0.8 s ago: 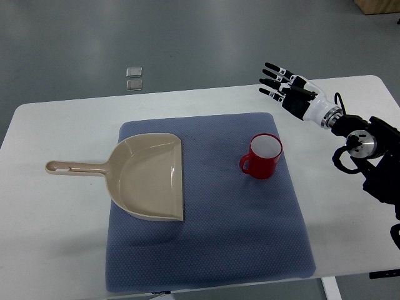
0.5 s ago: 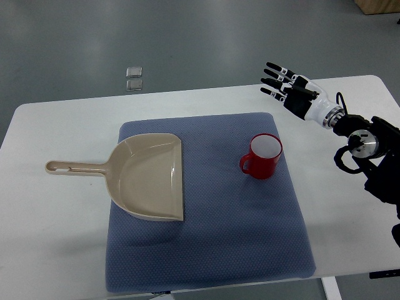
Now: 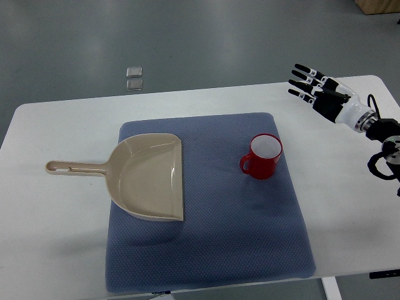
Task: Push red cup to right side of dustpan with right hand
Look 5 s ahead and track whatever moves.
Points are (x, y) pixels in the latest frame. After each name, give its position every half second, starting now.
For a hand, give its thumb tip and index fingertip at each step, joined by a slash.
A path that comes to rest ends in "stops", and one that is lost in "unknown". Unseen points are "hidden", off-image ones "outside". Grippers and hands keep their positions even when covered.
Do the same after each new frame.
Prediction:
red cup: (263, 156) (263, 156) (263, 156) (263, 156) (263, 156) (263, 156) (263, 156) (256, 159) (237, 163) (218, 172) (202, 179)
right robot hand: (289, 91)/(289, 81) (298, 116)/(295, 93) (303, 141)/(297, 108) (291, 166)/(285, 133) (280, 164)/(276, 130) (269, 163)/(266, 129) (259, 167)/(256, 132) (246, 169)/(241, 135) (227, 170)/(223, 137) (206, 177)/(200, 143) (190, 183)/(184, 148)

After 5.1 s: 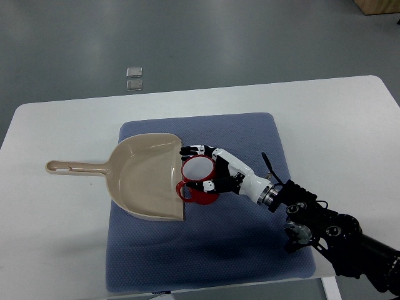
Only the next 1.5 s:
right robot hand: (187, 184)/(181, 149) (210, 154)/(206, 128) (233, 123)/(231, 106) (252, 99)/(252, 89)

